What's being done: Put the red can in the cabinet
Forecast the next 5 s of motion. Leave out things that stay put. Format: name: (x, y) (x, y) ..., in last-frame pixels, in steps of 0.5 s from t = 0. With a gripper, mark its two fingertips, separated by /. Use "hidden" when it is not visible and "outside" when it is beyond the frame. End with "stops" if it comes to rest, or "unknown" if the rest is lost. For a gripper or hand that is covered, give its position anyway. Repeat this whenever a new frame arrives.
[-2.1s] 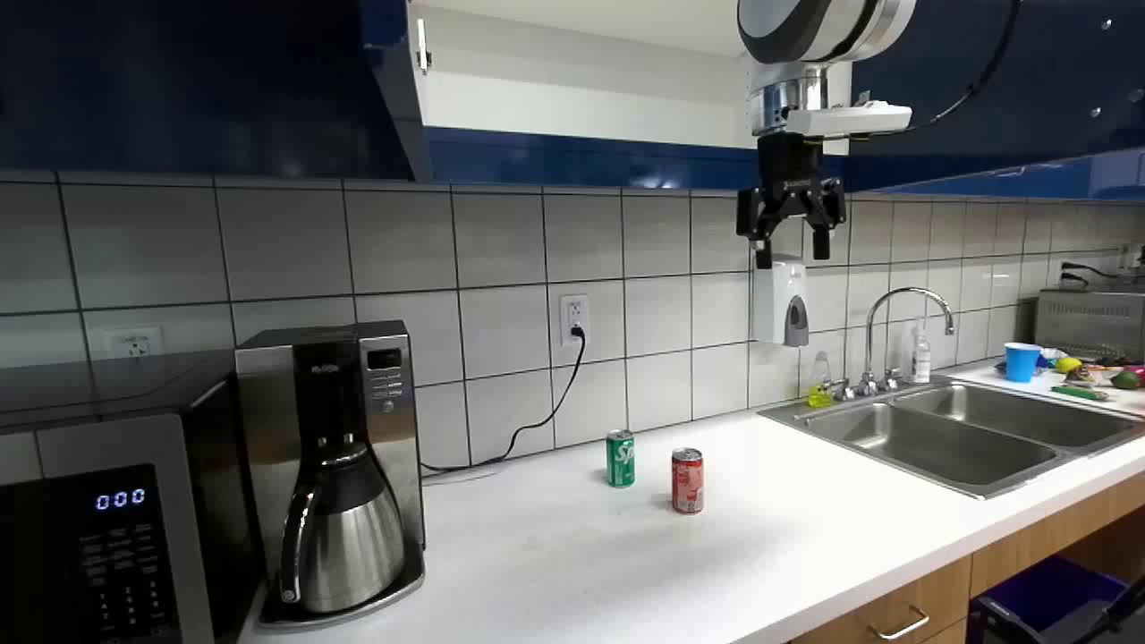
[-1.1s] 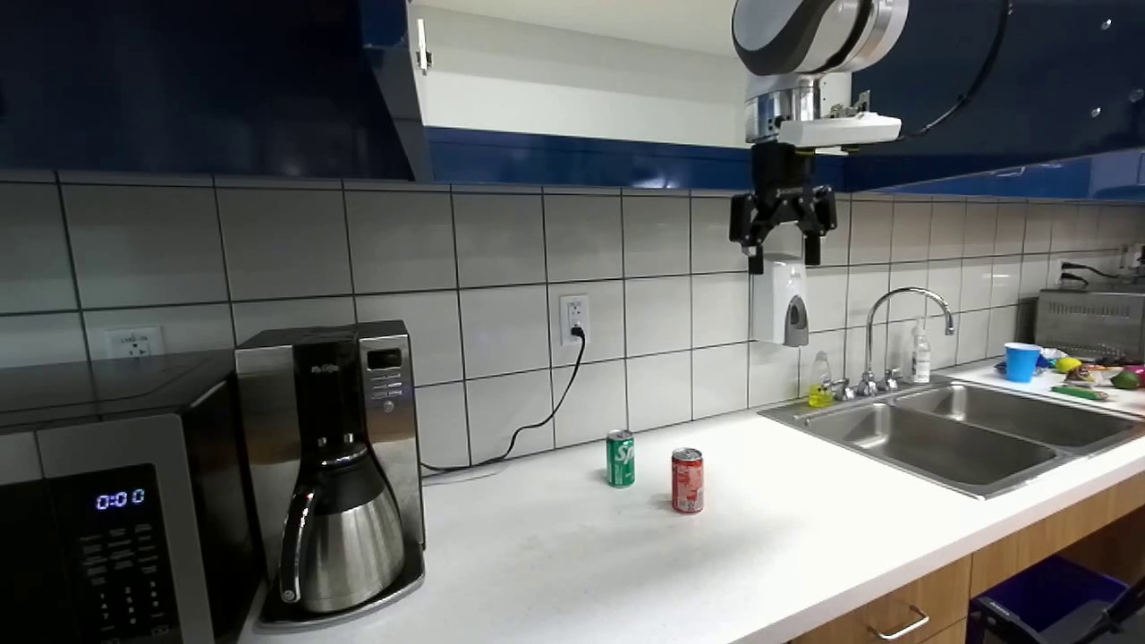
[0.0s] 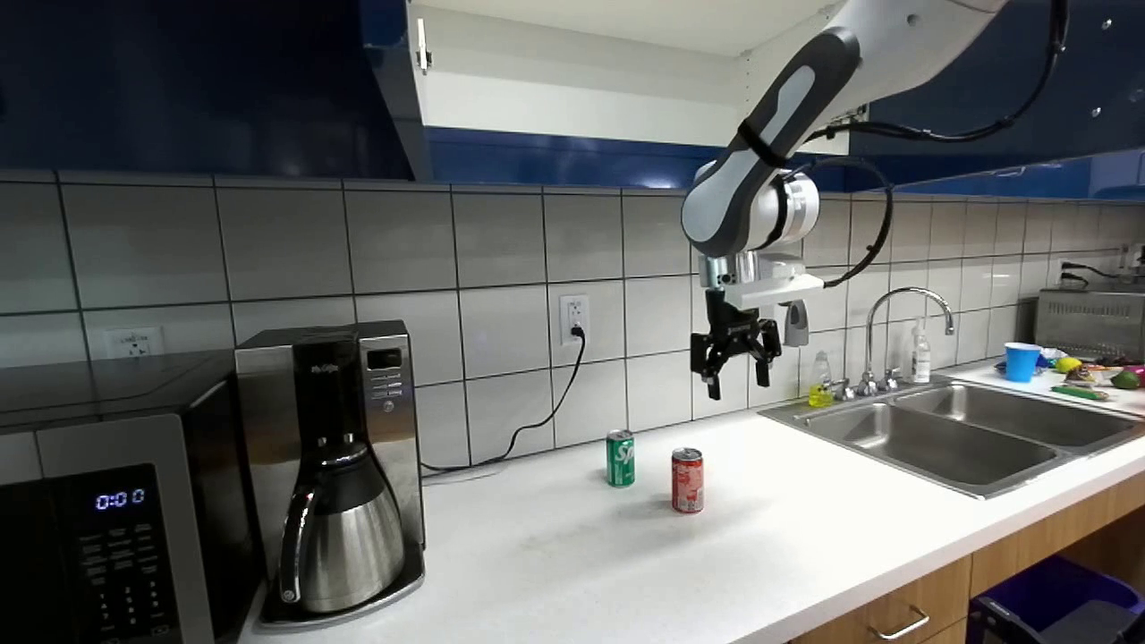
red soda can: (687, 481) (687, 481) (687, 481) (687, 481) (687, 481) (687, 481) (688, 478) (689, 475) (682, 447) (682, 402) (685, 352)
gripper: (761, 385)/(719, 398) (748, 428)/(708, 443) (737, 457)/(698, 475) (728, 471)/(690, 489) (712, 472)/(673, 489) (705, 470)/(666, 486) (698, 472)/(672, 483) (701, 470)/(674, 480) (694, 441)/(667, 450) (694, 397)/(666, 406) (702, 357)/(673, 365)

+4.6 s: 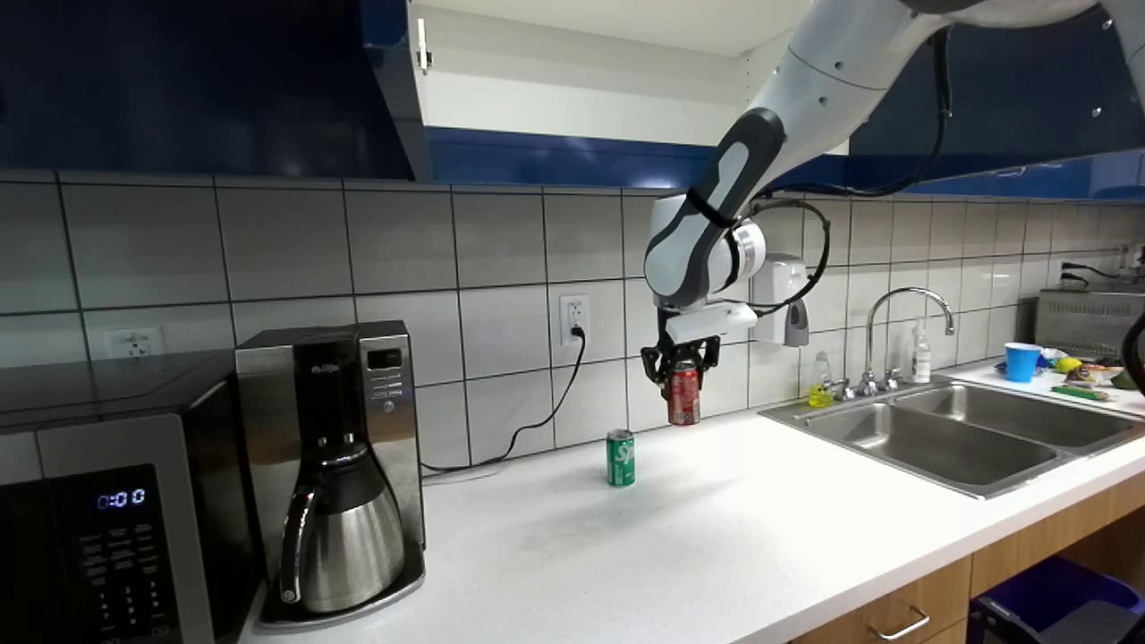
red soda can: (682, 394) (686, 342) (690, 290) (690, 239) (681, 188) (672, 136) (661, 101) (646, 89) (639, 97) (636, 106) (634, 109)
gripper: (696, 388)/(668, 397) (704, 347)/(674, 356) (709, 289)/(677, 297) (704, 236)/(672, 243) (698, 168)/(664, 173) (696, 123)/(662, 126) (675, 99)/(641, 100) (663, 90)/(628, 91) (656, 98)/(622, 99) (653, 109)/(619, 110) (658, 110)/(610, 112)

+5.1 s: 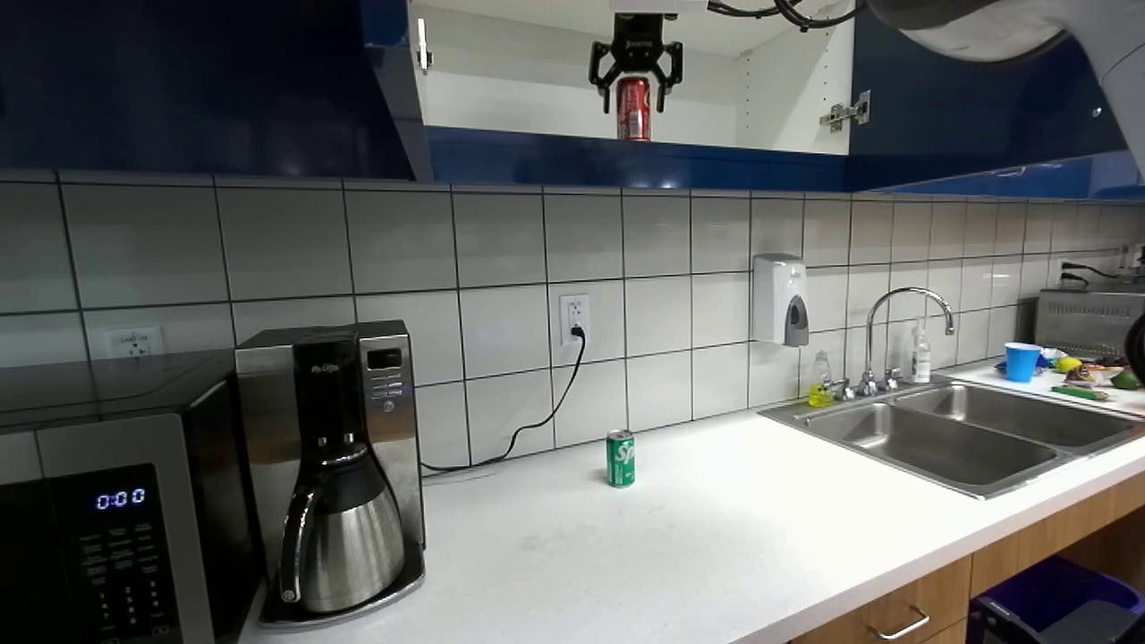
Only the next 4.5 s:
gripper: (658, 111)/(610, 113) (660, 102)/(611, 104) (662, 97)/(612, 99) (663, 91)/(614, 92) (667, 83)/(617, 84) (672, 75)/(621, 75) (692, 70)/(639, 69) (719, 106)/(665, 108) (743, 178)/(689, 184) (754, 223)/(700, 232)

